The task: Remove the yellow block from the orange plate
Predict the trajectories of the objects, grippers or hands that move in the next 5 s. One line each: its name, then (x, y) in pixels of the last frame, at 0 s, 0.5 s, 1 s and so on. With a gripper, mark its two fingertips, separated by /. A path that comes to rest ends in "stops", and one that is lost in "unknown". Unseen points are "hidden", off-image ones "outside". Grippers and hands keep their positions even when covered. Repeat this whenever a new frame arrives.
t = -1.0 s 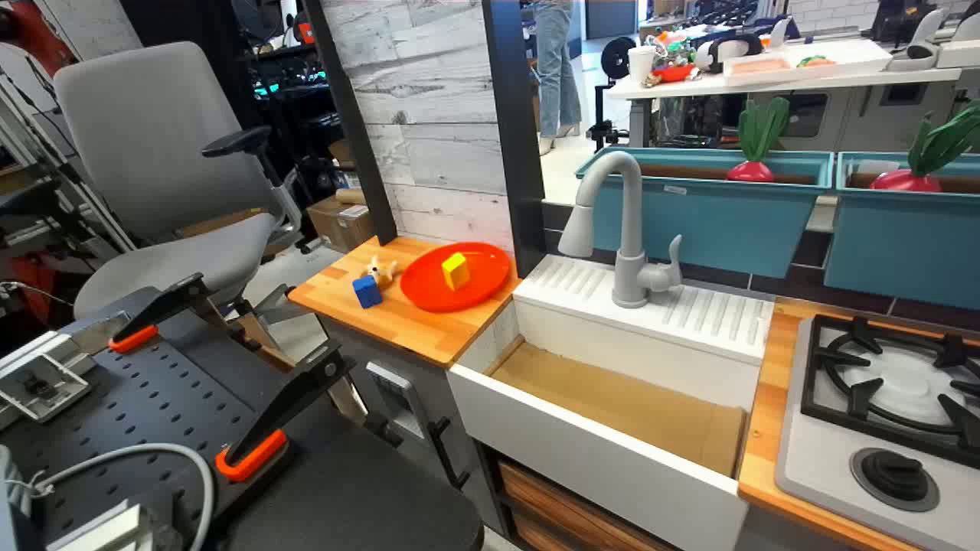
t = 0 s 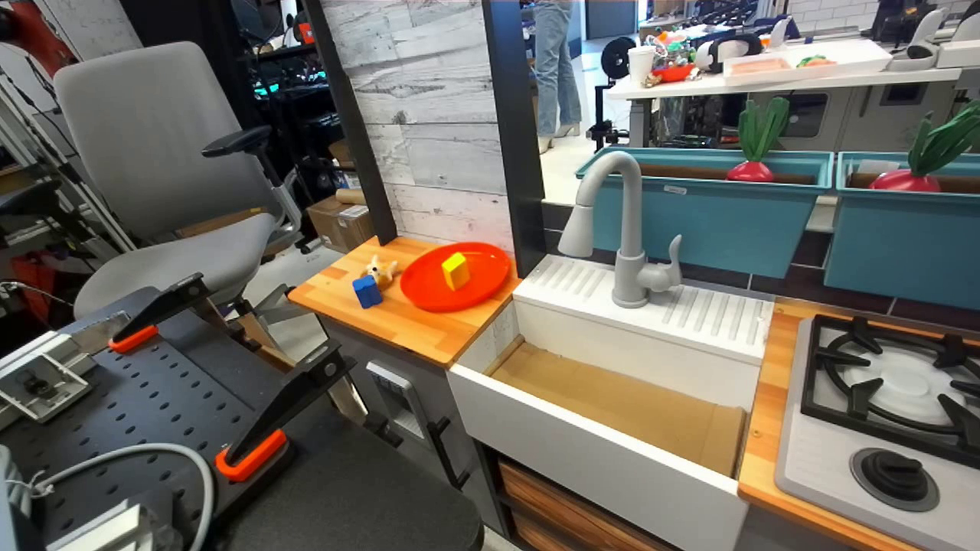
gripper: outside outside (211, 53)/(171, 60) (348, 165)/(311, 153) (364, 172)/(327, 160) (390, 207)/(358, 191) (433, 249)/(402, 231) (460, 271)/(431, 251) (472, 283)/(445, 263) (469, 288)/(457, 279) (472, 281)/(463, 274)

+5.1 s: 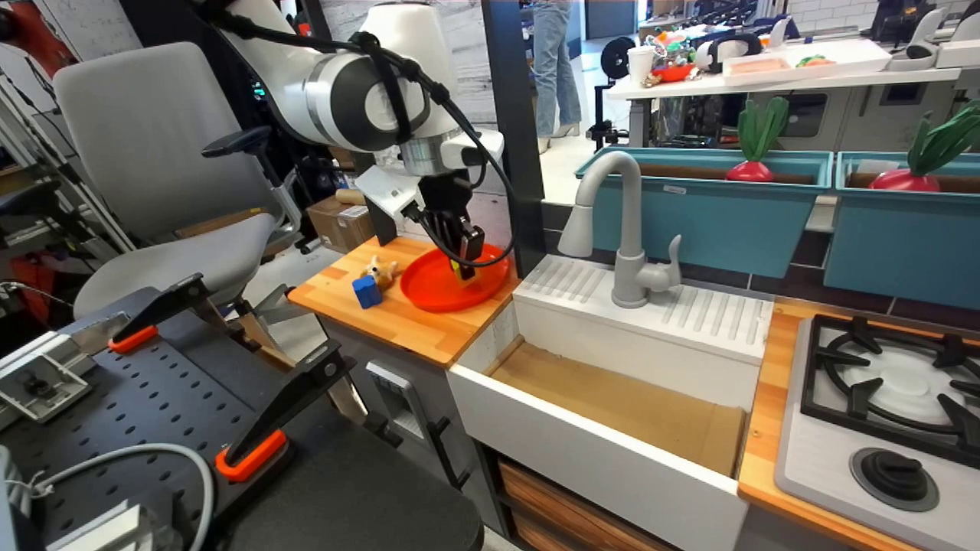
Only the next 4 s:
yellow block: (462, 266) (419, 296) (407, 300) (400, 267) (368, 246) (344, 258) (342, 274) stops
orange plate: (455, 277) (445, 287) (438, 297) stops
gripper: (468, 277)/(458, 270) (421, 306)/(411, 300) (411, 307)/(400, 301) (406, 273)/(395, 267) (372, 249)/(361, 245) (349, 264)/(338, 262) (348, 279)/(337, 278) (361, 278)/(334, 275) (348, 264)/(316, 262)

